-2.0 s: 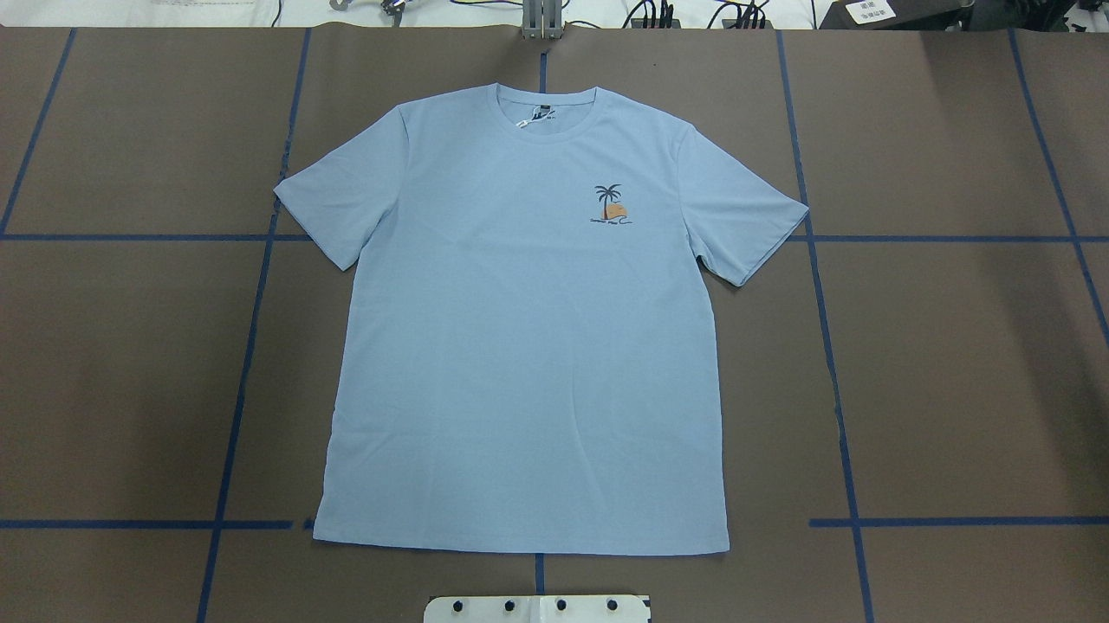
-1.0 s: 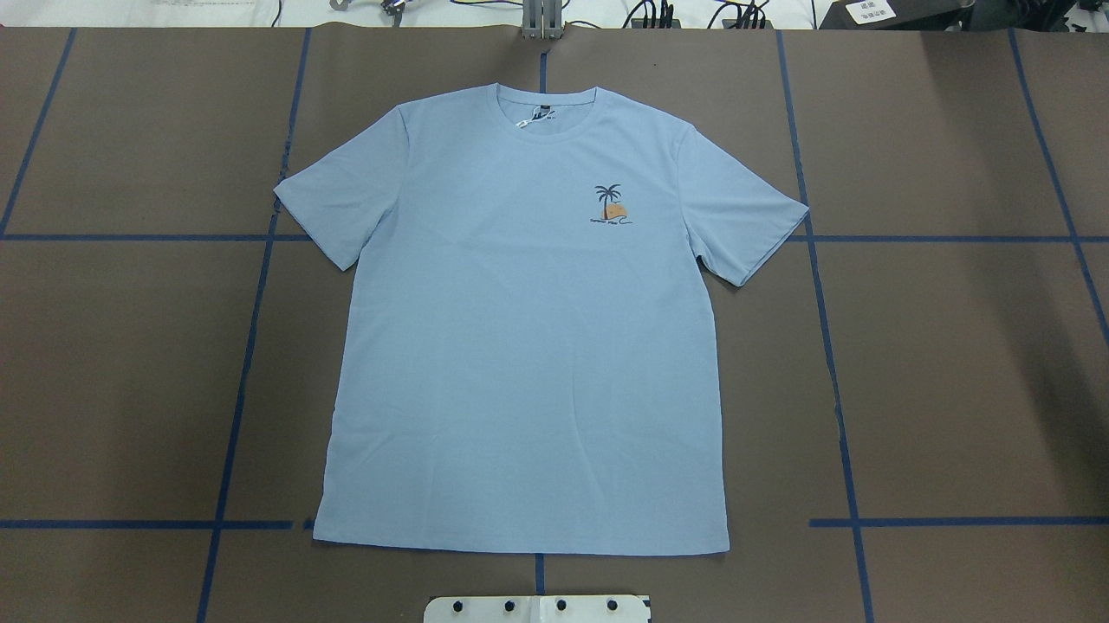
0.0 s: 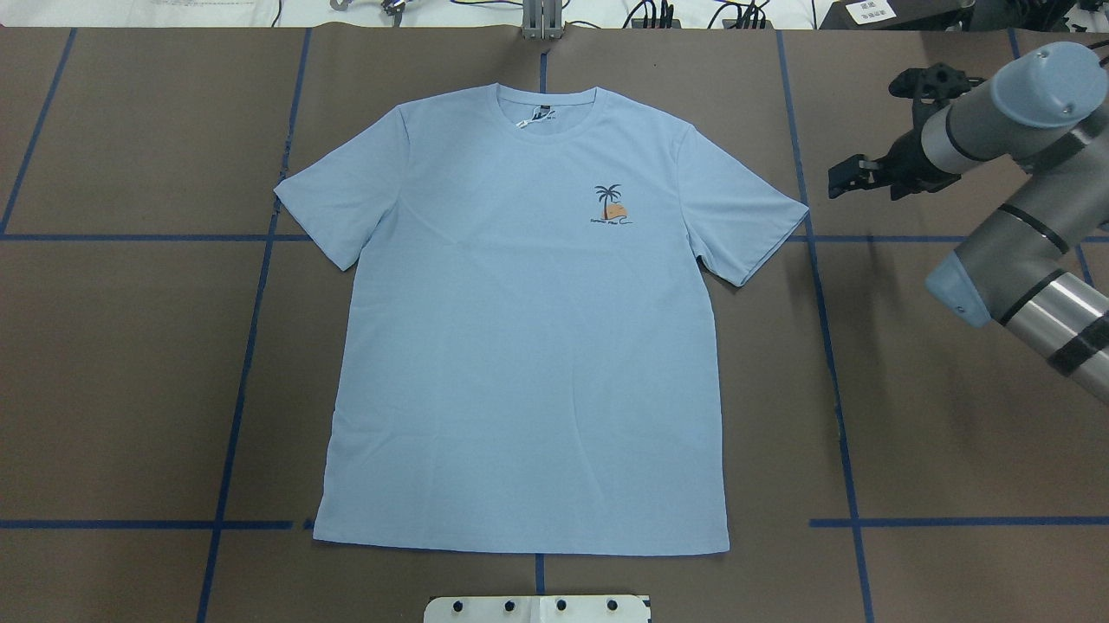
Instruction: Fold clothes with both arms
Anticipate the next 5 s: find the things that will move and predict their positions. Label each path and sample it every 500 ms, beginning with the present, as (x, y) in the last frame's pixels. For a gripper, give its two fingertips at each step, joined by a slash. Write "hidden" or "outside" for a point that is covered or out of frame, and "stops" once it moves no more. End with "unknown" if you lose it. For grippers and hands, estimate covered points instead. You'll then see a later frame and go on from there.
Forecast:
robot's left gripper: outside outside outside outside outside outside outside outside outside (88, 107)/(144, 114) (214, 144)/(261, 149)
robot's right gripper: (814, 184)/(870, 190) (785, 183)/(836, 200) (770, 199)/(817, 214) (775, 205)/(795, 212) (728, 203)/(729, 203) (638, 173)/(638, 173) (610, 168)/(614, 170) (570, 152)/(614, 176) (584, 105)/(638, 139) (695, 59)/(751, 89) (775, 55)/(831, 84)

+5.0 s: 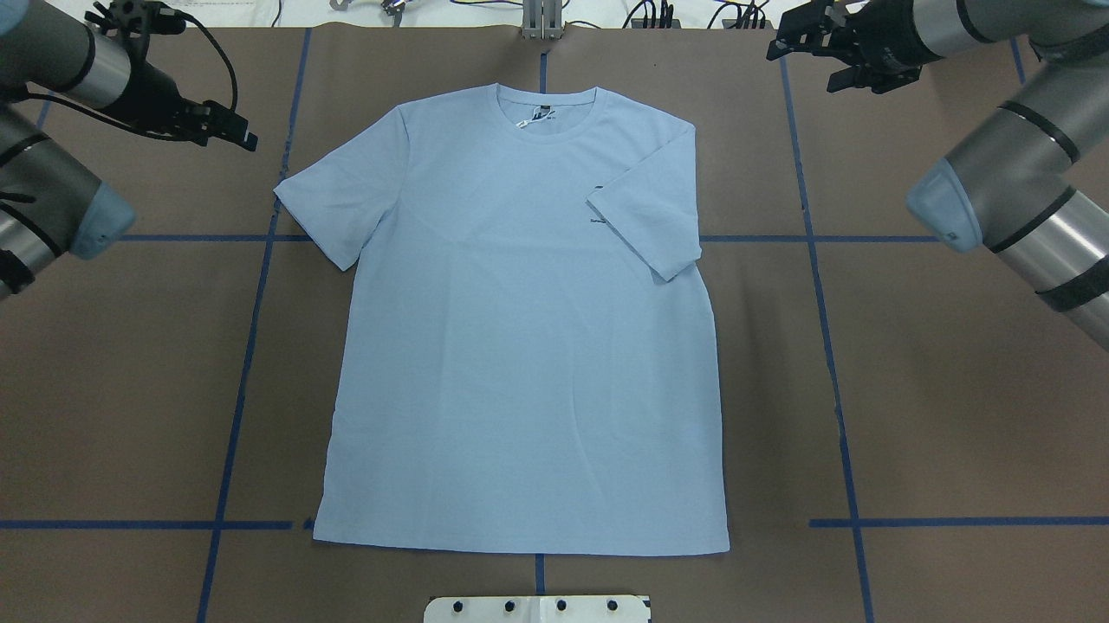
robot's left gripper: (210, 142)/(257, 148) (253, 171)/(287, 174) (266, 172)/(295, 174) (273, 175)/(299, 178) (272, 179)/(298, 181) (275, 183)/(299, 185) (280, 189)/(303, 192) (305, 192)/(306, 192) (345, 192)/(346, 192) (418, 187)/(419, 187) (439, 169)/(449, 167)
robot's right gripper: (773, 54)/(829, 83) (795, 69)/(850, 97) (792, 72)/(847, 100) (790, 73)/(845, 102) (789, 72)/(845, 101) (789, 72)/(845, 101) (789, 74)/(844, 103) (788, 75)/(843, 104) (788, 78)/(844, 107) (791, 84)/(846, 112) (787, 91)/(843, 118)

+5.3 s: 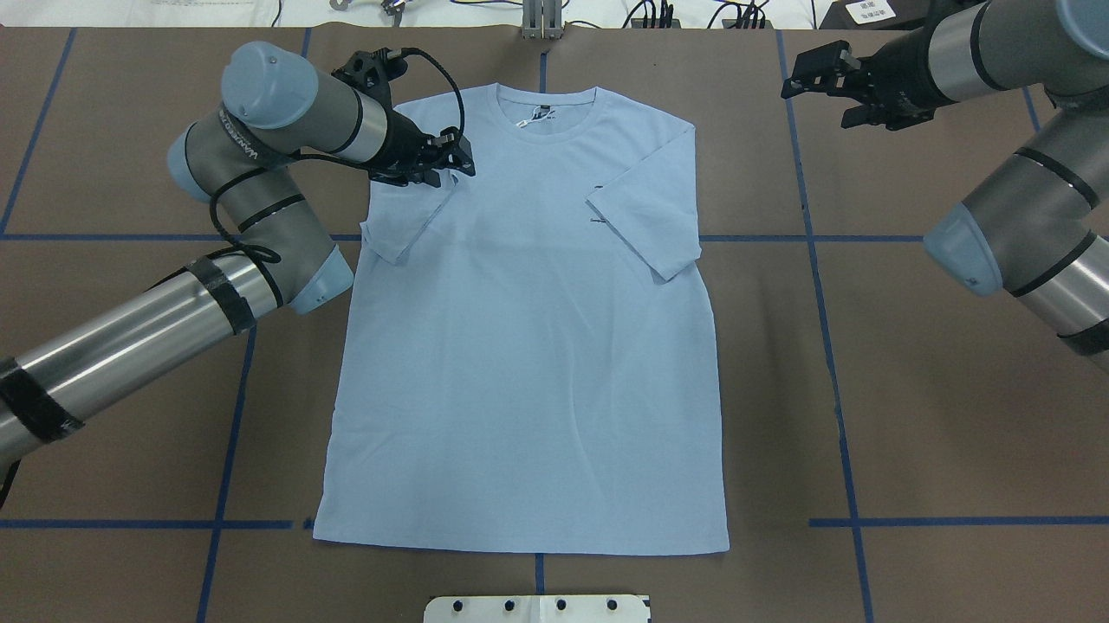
robot's left gripper: (448, 180)/(467, 173) (440, 231)/(489, 208) (425, 271)/(474, 249) (393, 280)/(441, 259) (384, 279)/(431, 257) (383, 277)/(430, 255) (382, 276)/(429, 254) (378, 275)/(426, 253) (377, 274)/(425, 252) (377, 275)/(424, 253) (392, 286)/(439, 261)
robot's right gripper: (786, 90)/(841, 118) (750, 139)/(805, 172) (653, 308)/(714, 338) (642, 431)/(701, 464) (662, 484)/(715, 515) (679, 505)/(726, 532) (687, 517)/(730, 541) (687, 530)/(727, 552) (695, 534)/(734, 555) (706, 537)/(734, 552) (714, 543)/(715, 543)

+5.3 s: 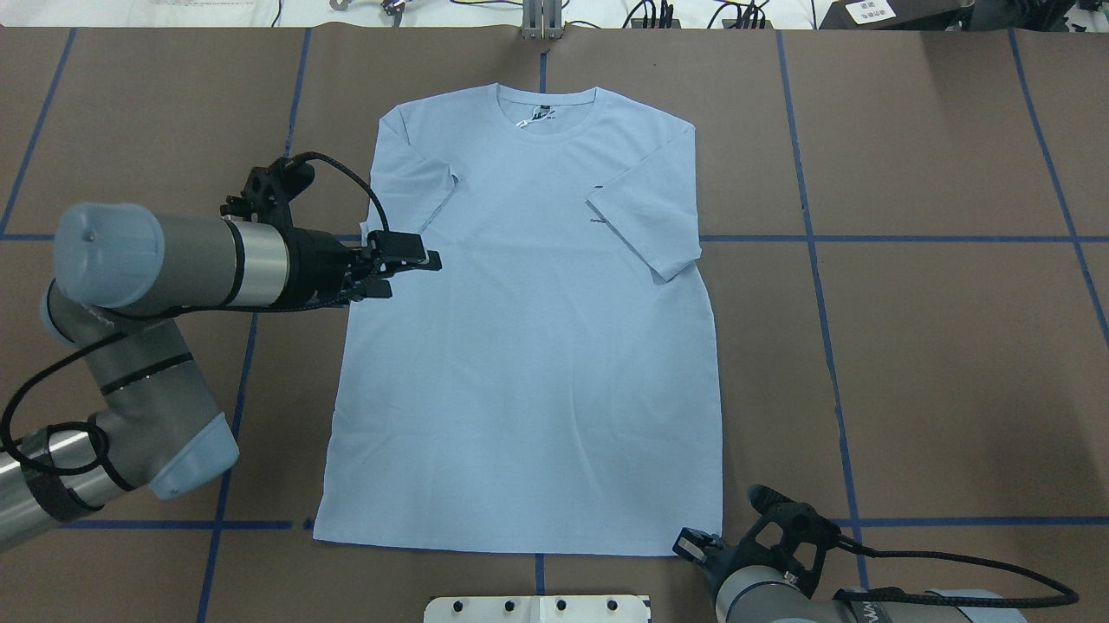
robot's left gripper: (408, 321)/(454, 295) (346, 417)/(398, 394) (307, 487)/(364, 465) (307, 536)/(359, 514) (332, 548)/(340, 544) (338, 545)/(338, 545) (336, 548)/(337, 548) (349, 552)/(349, 552) (336, 572)/(339, 571) (312, 561)/(337, 548) (309, 541)/(332, 528)

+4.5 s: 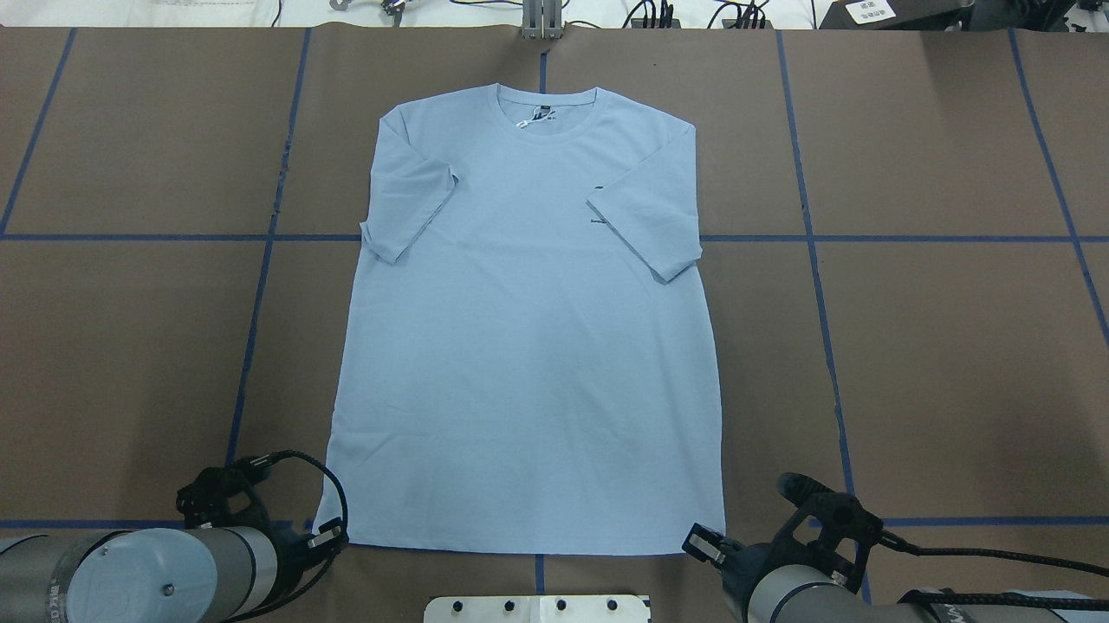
light blue T-shirt: (530, 332) (530, 332) (530, 332) (531, 332) (536, 337) (551, 355) (563, 354) (557, 297) (554, 263) (552, 247) (550, 231)
robot's left gripper: (312, 559)/(337, 546) (308, 540)/(332, 527) (314, 537)/(341, 523) (322, 528)/(345, 516) (346, 515)/(346, 515) (365, 534)/(365, 533) (358, 535)/(358, 534) (375, 362)/(376, 361) (373, 248)/(374, 248) (381, 164)/(381, 164) (380, 135)/(381, 135)
robot's right gripper: (716, 542)/(717, 543) (717, 542)/(718, 543) (717, 542)/(718, 543) (717, 542)/(718, 543) (717, 542)/(718, 543) (751, 561)/(752, 561) (779, 545)/(780, 546) (716, 354)/(717, 354) (740, 197)/(741, 197) (716, 124)/(717, 125) (708, 125)/(710, 125)

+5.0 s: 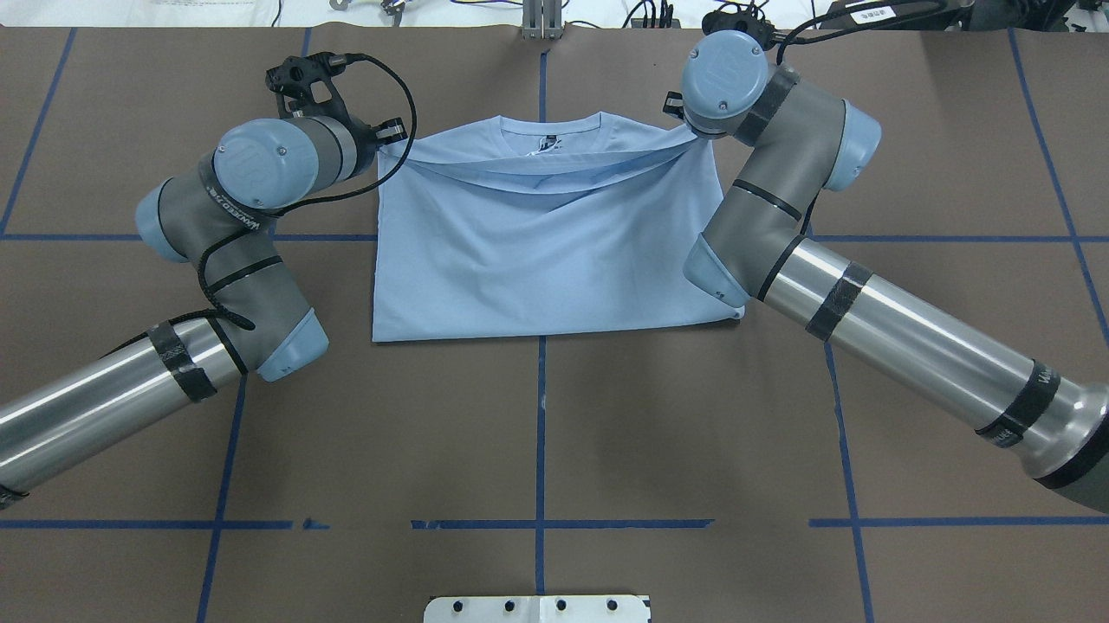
light blue T-shirt: (551, 232) (530, 215) (530, 215) (530, 215) (530, 215) (530, 215) (598, 280) (643, 382) (652, 407) stops
robot's left gripper: (381, 136)/(382, 135) (360, 118)/(361, 118) (341, 129)/(389, 114) (347, 138)/(398, 122) (347, 140)/(398, 125) (345, 141)/(396, 125) (348, 142)/(399, 126) (365, 144)/(416, 128) (408, 234)/(452, 205) (425, 338)/(465, 315) (439, 392)/(478, 371)
robot's right gripper: (709, 124)/(710, 125) (702, 126)/(707, 128) (678, 177)/(709, 186) (693, 261)/(724, 276) (693, 280)/(721, 293) (708, 286)/(709, 287) (760, 397)/(761, 397) (755, 589)/(760, 591) (729, 527)/(782, 552) (695, 345)/(754, 383) (696, 297)/(754, 329)

